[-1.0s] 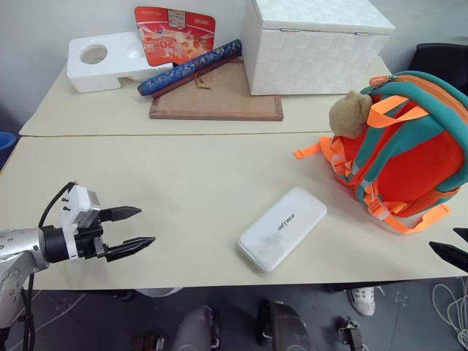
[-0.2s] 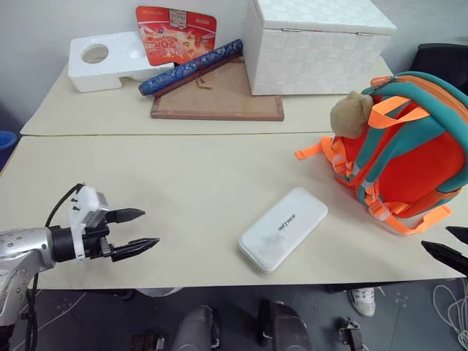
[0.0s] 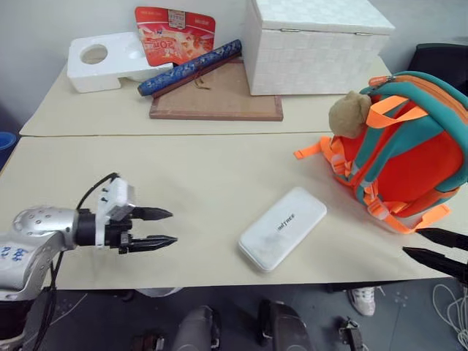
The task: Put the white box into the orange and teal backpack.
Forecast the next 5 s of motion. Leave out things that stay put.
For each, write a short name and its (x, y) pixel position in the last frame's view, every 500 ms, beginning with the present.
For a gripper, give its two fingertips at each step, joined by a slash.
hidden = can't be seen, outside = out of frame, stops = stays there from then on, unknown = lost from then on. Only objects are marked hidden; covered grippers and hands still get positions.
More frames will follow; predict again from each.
white box: (283, 229) (283, 229) (283, 229) (278, 232) (275, 230) (279, 230) (270, 222) (261, 219) (254, 217) (250, 210) (241, 183)
left gripper: (178, 239)/(173, 214) (215, 254)/(215, 251) (234, 253)/(235, 249) (238, 257)/(238, 253) (227, 254)/(227, 250) (232, 246)/(233, 242) (219, 226)/(218, 224) (206, 216)/(203, 216) (212, 210)/(207, 212) (229, 205)/(223, 207) (218, 178)/(214, 182)
right gripper: (402, 248)/(415, 230) (345, 207)/(346, 205) (321, 200)/(322, 198) (315, 204)/(316, 202) (315, 208)/(316, 206) (318, 208)/(319, 206) (317, 217)/(318, 214) (314, 222)/(315, 219) (305, 223)/(307, 220) (298, 221)/(298, 218) (329, 214)/(342, 208)

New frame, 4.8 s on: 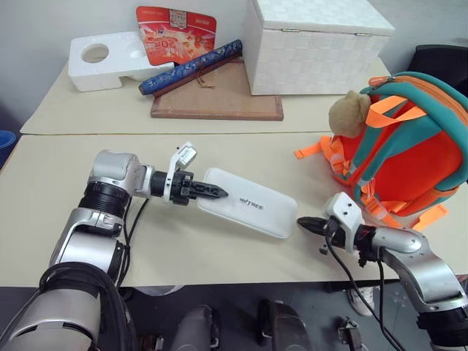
white box: (247, 203) (231, 154) (218, 132) (207, 106) (207, 90) (252, 127) (274, 144) (305, 160) hidden hidden hidden
orange and teal backpack: (402, 147) (402, 147) (403, 139) (388, 147) (365, 166) (358, 178) (362, 178) (362, 176) (358, 174) stops
brown plush keychain: (349, 115) (349, 115) (349, 106) (327, 125) (299, 160) (306, 181) (311, 189) (310, 192) (302, 188) (301, 181) (300, 167)
left gripper: (228, 195)/(224, 197) (203, 154)/(199, 158) (194, 135)/(190, 140) (183, 115)/(179, 120) (180, 104)/(177, 110) (221, 137)/(216, 136) (251, 152)/(246, 143) (287, 166)/(283, 150) (282, 175)/(281, 149) (277, 194)/(281, 159) (299, 191)/(300, 166)
right gripper: (297, 222)/(298, 219) (377, 203)/(408, 193) (351, 159)/(366, 156) (330, 170)/(338, 168) (323, 215)/(329, 211) (344, 230)/(349, 224) (334, 230)/(340, 225) (323, 227)/(329, 223) (314, 223)/(320, 219) (309, 219)/(314, 216) (306, 216)/(312, 213)

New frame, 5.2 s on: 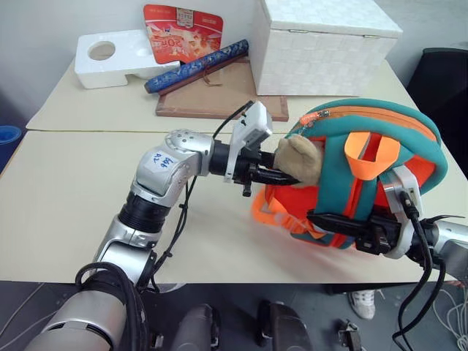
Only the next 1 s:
orange and teal backpack: (355, 170) (350, 170) (345, 168)
brown plush keychain: (298, 160) (271, 170) (246, 189)
left gripper: (301, 181)/(300, 165) (270, 184)/(269, 174) (246, 197)/(246, 190)
right gripper: (306, 216)/(312, 213) (320, 213)/(325, 209) (336, 208)/(341, 204)

